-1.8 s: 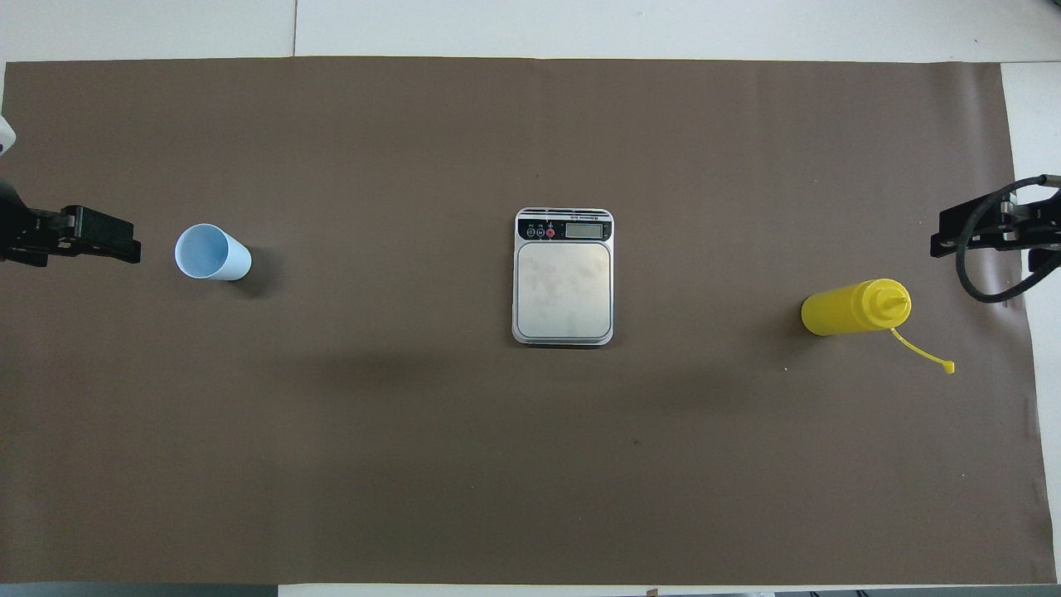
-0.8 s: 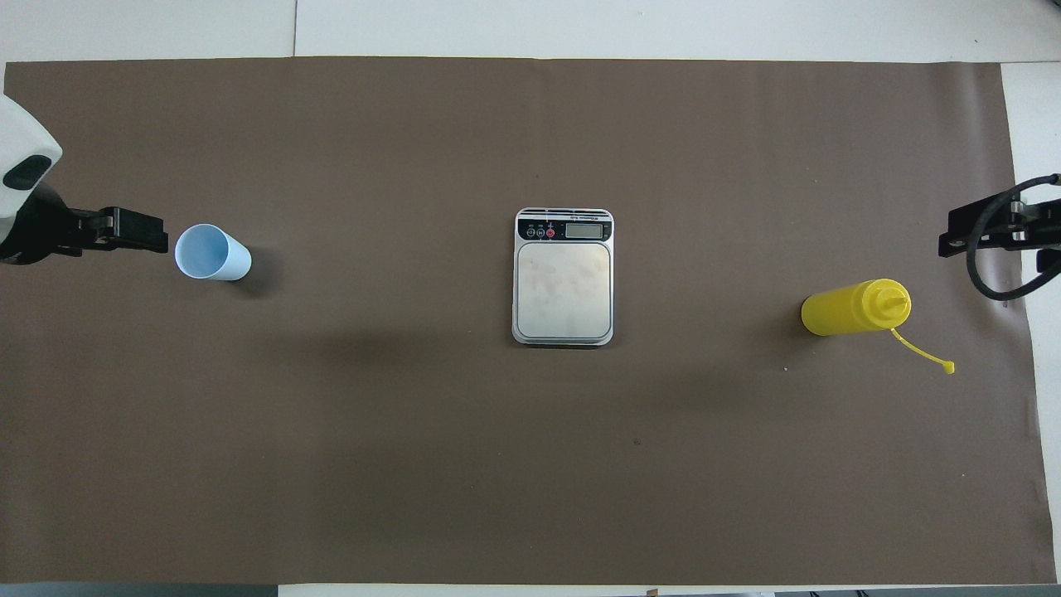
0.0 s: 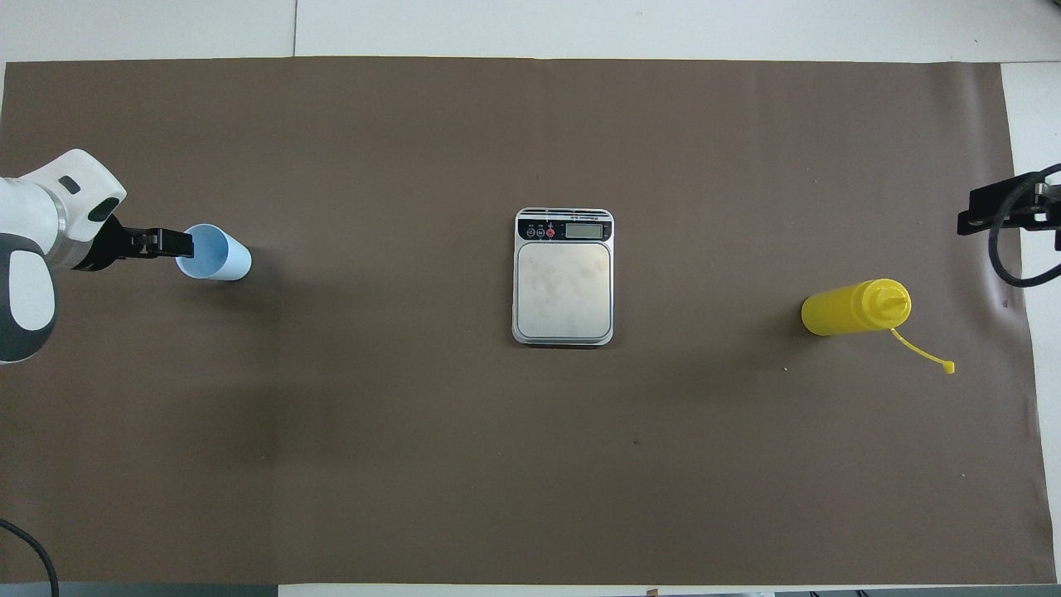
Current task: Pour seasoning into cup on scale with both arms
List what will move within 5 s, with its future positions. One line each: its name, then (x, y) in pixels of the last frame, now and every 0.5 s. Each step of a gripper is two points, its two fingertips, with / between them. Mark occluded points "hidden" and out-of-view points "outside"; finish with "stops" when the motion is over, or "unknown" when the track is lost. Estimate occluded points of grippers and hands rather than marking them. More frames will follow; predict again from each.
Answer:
light blue cup: (212, 254) (213, 253) (238, 247) (420, 274) (512, 276) (556, 274) (565, 274) stops
yellow squeeze bottle: (857, 308) (857, 308) (857, 308) (857, 308) (857, 308) (857, 308) (857, 308) (857, 308) (857, 308) (855, 302) (809, 260)
robot's left gripper: (186, 246)/(123, 248) (195, 254)/(175, 256) (210, 251)/(208, 251) (396, 278)/(394, 278) (493, 281)/(491, 282) (544, 281)/(542, 282) (552, 265)/(521, 272) (492, 244)/(423, 261) (337, 232)/(266, 242) (192, 258)/(112, 262) (105, 252)/(14, 260)
robot's right gripper: outside/(970, 224) outside/(975, 218) outside/(1015, 220) outside/(1017, 185) (1015, 254)/(993, 185) (954, 296)/(938, 232) (911, 337)/(901, 275) (871, 336)/(867, 275) (845, 337)/(842, 277) (834, 328)/(832, 288) (797, 286)/(796, 247)

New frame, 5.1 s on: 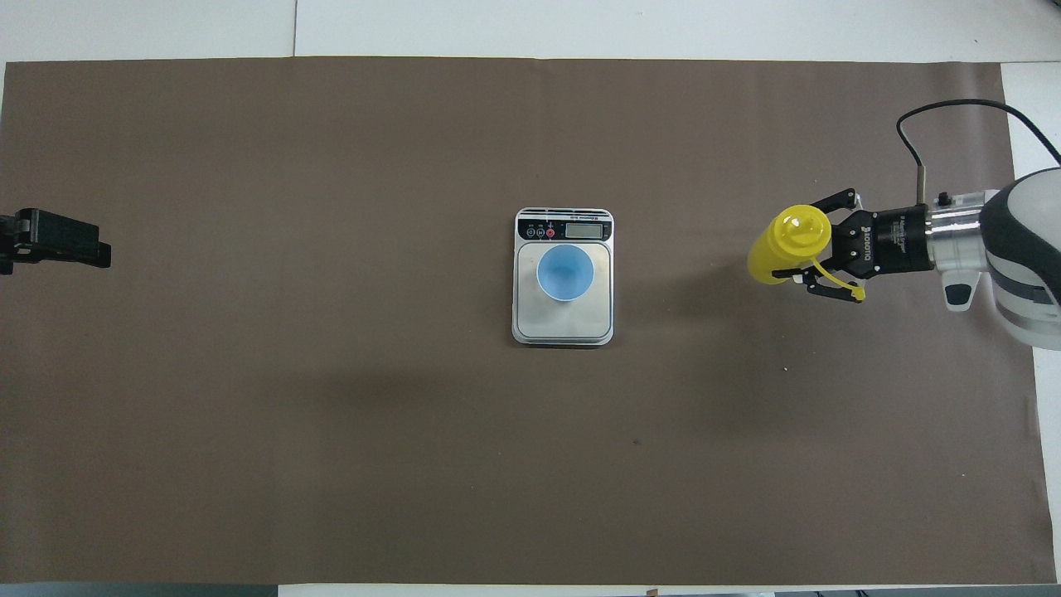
yellow squeeze bottle: (789, 244) (698, 238) (676, 241) (660, 245) (655, 240) (651, 230) (660, 217) (665, 207) (665, 204) (662, 214) (718, 199)
robot's left gripper: (98, 255)/(6, 263) (115, 268)/(25, 275) stops
robot's right gripper: (774, 272)/(773, 237) (704, 270)/(702, 236) (700, 260)/(695, 225) (697, 254)/(686, 219) (702, 241)/(687, 206) (689, 231)/(674, 197) (695, 221)/(678, 188) (693, 212)/(672, 180) (690, 212)/(668, 181) (682, 225)/(662, 193) (747, 214)/(732, 175)

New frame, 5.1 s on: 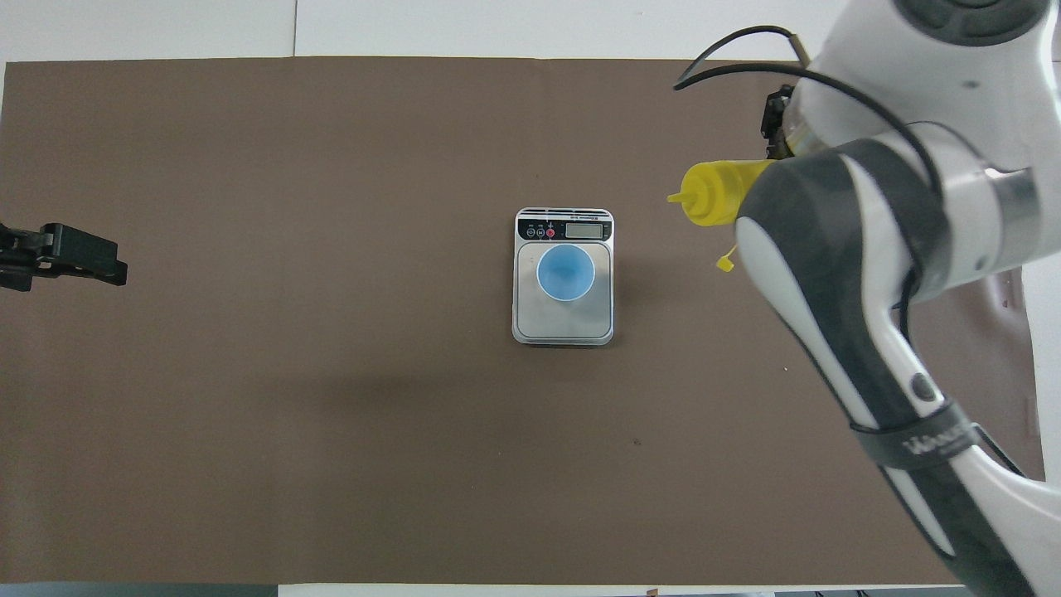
yellow squeeze bottle: (738, 192) (896, 173) (910, 246) (882, 296) (871, 308) stops
robot's right gripper: (784, 208)/(769, 167) (896, 211)/(892, 167) (882, 267)/(886, 227) (855, 325)/(857, 290) (847, 325)/(849, 291) (841, 325)/(843, 292) (851, 335)/(857, 276) (934, 333)/(936, 268) (1031, 290)/(1024, 212) (1033, 279)/(988, 208) (1025, 252)/(948, 207)

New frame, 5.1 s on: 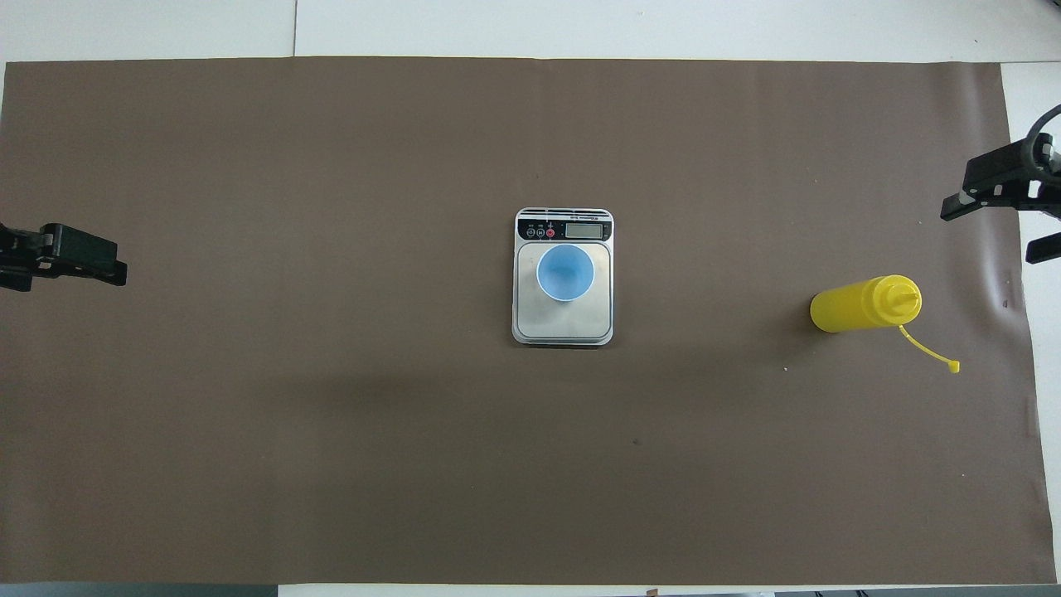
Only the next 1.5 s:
robot's right gripper: (1030, 250)/(949, 212) (1017, 252)/(920, 231) (1034, 258)/(934, 241) outside/(962, 268)

